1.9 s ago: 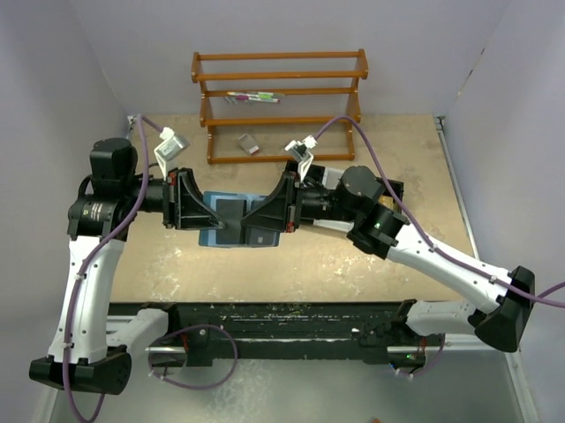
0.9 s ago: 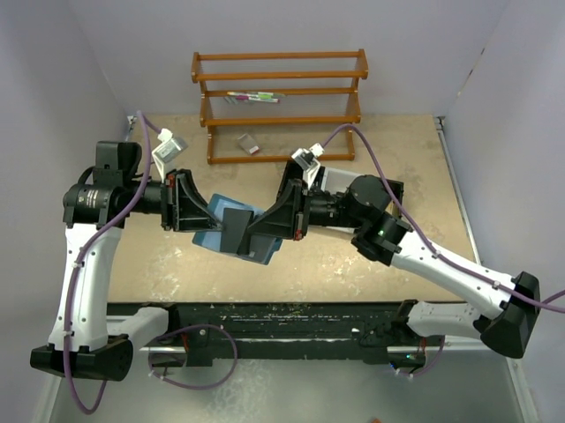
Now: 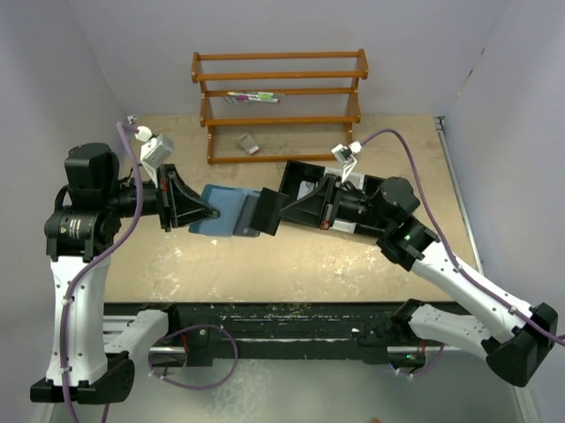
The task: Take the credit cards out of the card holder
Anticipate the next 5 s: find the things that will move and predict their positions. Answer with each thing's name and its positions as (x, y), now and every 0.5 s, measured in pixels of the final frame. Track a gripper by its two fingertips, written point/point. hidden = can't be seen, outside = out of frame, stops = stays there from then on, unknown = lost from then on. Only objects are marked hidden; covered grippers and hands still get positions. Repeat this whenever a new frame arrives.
blue card holder: (227, 211) (219, 202) (219, 205) (222, 209) (225, 211) (234, 215) (236, 219) (237, 215) (237, 214) (237, 216) (237, 219)
black credit card: (268, 211) (310, 193) (342, 203) (342, 205) (340, 206) hidden hidden hidden hidden hidden hidden
black credit card: (248, 215) (236, 205) (235, 209) (239, 212) (243, 215) (256, 220) (256, 227) (258, 222) (259, 221) (259, 224) (259, 228)
robot's left gripper: (220, 209)/(220, 209) (208, 198)/(208, 198) (209, 204)/(209, 204) (211, 207)/(211, 207) (213, 210)/(213, 210) (217, 210)/(217, 210) (217, 208)/(217, 208) (217, 207)/(217, 207) (216, 208)/(216, 208) (215, 211)/(215, 211) (214, 213)/(214, 213)
robot's right gripper: (280, 211)/(280, 211) (317, 193)/(317, 193) (349, 190)/(349, 190) (350, 195)/(351, 195) (328, 185)/(346, 187) (285, 206)/(294, 195) (274, 242)/(269, 219) (278, 254)/(270, 231) (272, 231)/(271, 227) (272, 231)/(272, 227) (276, 233)/(276, 228)

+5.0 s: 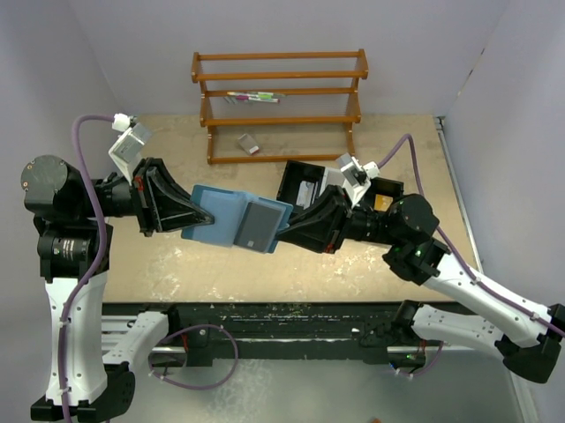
black credit card: (259, 227) (257, 229) (256, 230) (256, 230) (254, 229) (253, 231) (253, 236) (253, 240) (252, 238) (252, 235) (252, 232)
robot's right gripper: (277, 233)/(276, 229) (276, 230)/(274, 216) (284, 230)/(283, 226) (276, 225)/(276, 220) (276, 224)/(276, 216) (273, 228)/(270, 211) (260, 237)/(256, 224) (278, 250)/(274, 238) (271, 242)/(270, 225) (273, 244)/(272, 231) (274, 239)/(274, 233)

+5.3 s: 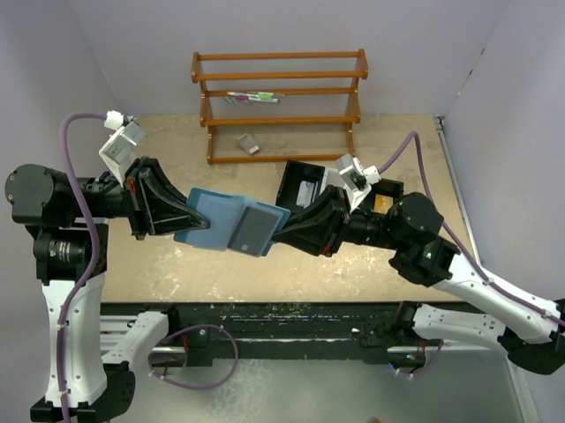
blue card holder: (232, 222) (230, 219) (228, 216) (228, 218) (231, 226) (231, 225) (233, 219) (228, 216) (232, 215) (238, 236) (241, 236)
black credit card: (252, 231) (252, 226) (252, 221) (253, 225) (254, 237) (254, 235) (253, 228) (238, 218) (226, 218) (230, 238) (226, 237)
robot's left gripper: (211, 217)/(211, 217) (211, 216)/(211, 216) (212, 215)/(212, 215) (212, 218)/(212, 218) (211, 221)/(211, 222) (210, 221)/(210, 222) (214, 198)/(215, 208) (202, 199)/(216, 227) (202, 202)/(216, 231) (204, 202)/(219, 238) (223, 207)/(221, 232)
robot's right gripper: (272, 234)/(272, 229) (267, 233)/(267, 219) (254, 221)/(259, 209) (250, 222)/(253, 209) (261, 231)/(262, 209) (253, 230)/(257, 208) (256, 224)/(257, 223) (241, 212)/(242, 212) (246, 216)/(247, 215) (257, 238)/(258, 237) (260, 238)/(261, 237)

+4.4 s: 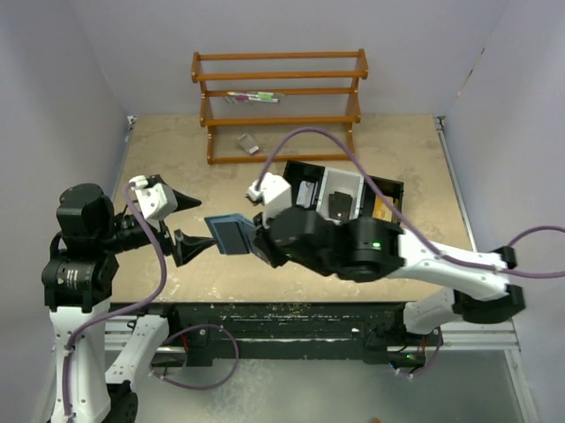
blue card holder: (237, 236) (241, 235) (238, 239) (237, 238) (239, 230) (240, 210) (238, 207) (237, 212) (234, 216) (231, 220) (228, 222)
black credit card: (230, 238) (226, 236) (223, 240) (222, 240) (224, 232) (225, 213) (225, 210) (224, 215) (223, 220) (223, 225) (225, 227)
robot's left gripper: (202, 202)/(218, 237) (223, 205)/(222, 231) (222, 223)/(220, 236) (222, 228)/(221, 237) (222, 228)/(222, 228) (223, 210)/(224, 210) (223, 207)/(223, 207) (223, 213)/(223, 213) (220, 219)/(220, 219) stops
robot's right gripper: (256, 238)/(257, 237) (261, 236)/(262, 235) (257, 240)/(258, 240) (257, 240)/(257, 239) (258, 231)/(260, 228) (284, 208)/(298, 193) (245, 210)/(253, 200) (237, 220)/(241, 212) (234, 219)/(234, 215) (235, 223)/(235, 223) (238, 228)/(238, 228)

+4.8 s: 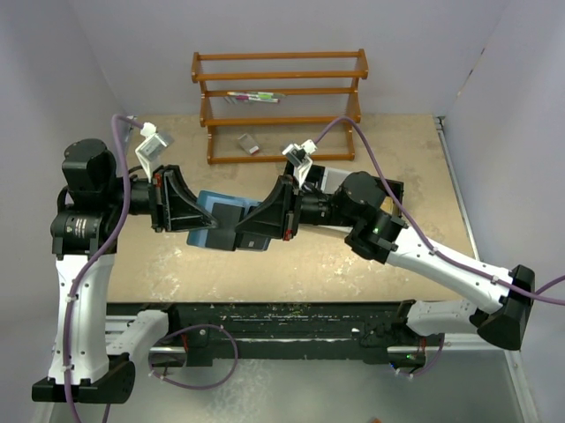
blue card holder: (230, 221) (227, 222) (227, 223) (231, 224) (231, 209) (216, 204) (213, 209) (216, 213) (217, 215) (225, 214) (231, 202)
black credit card: (224, 226) (225, 227) (225, 229) (241, 231) (280, 215) (323, 206) (337, 205) (340, 205) stops
robot's left gripper: (220, 220)/(219, 221) (219, 221)/(218, 222) (219, 221)/(218, 222) (218, 222)/(218, 223) (220, 207)/(220, 208) (202, 203)/(203, 204) (201, 207)/(202, 208) (204, 211)/(205, 213) (204, 213)/(205, 214) (209, 211)/(210, 213) (216, 194)/(216, 195)
robot's right gripper: (236, 226)/(236, 225) (239, 229)/(239, 226) (237, 226)/(237, 224) (250, 233)/(250, 233) (290, 216)/(290, 216) (324, 200)/(325, 200) (344, 197)/(344, 197) (350, 200)/(350, 200) (339, 197)/(347, 197) (313, 169)/(338, 172) (262, 213)/(275, 199)

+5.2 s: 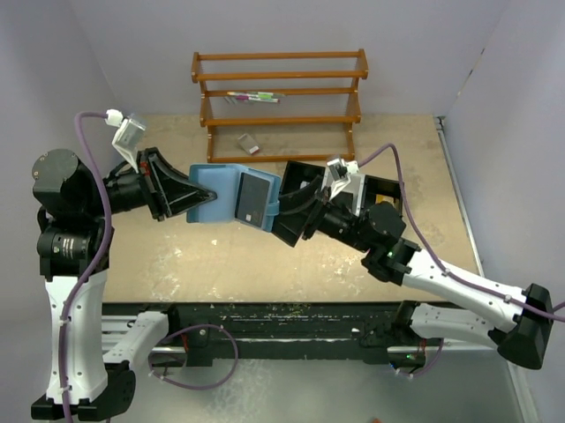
blue card holder: (233, 197) (234, 193) (229, 199) (228, 229) (224, 251) (213, 253) (212, 245) (218, 235) (228, 251) (237, 261) (240, 254)
robot's left gripper: (215, 189)/(216, 190) (215, 186)/(215, 187) (215, 193)/(215, 196) (204, 195)/(214, 229) (209, 209)/(216, 241) (217, 225)/(218, 240) (220, 222)/(220, 223) (216, 204)/(216, 204) (213, 200)/(217, 225) (218, 221)/(219, 242) (219, 234)/(219, 243)
robot's right gripper: (258, 217)/(266, 201) (263, 237)/(266, 216) (256, 209)/(256, 205) (242, 223)/(242, 222) (242, 244)/(242, 243) (225, 244)/(225, 243) (239, 251)/(245, 221) (233, 228)/(233, 210) (226, 236)/(226, 235) (233, 249)/(233, 248) (235, 242)/(235, 241)

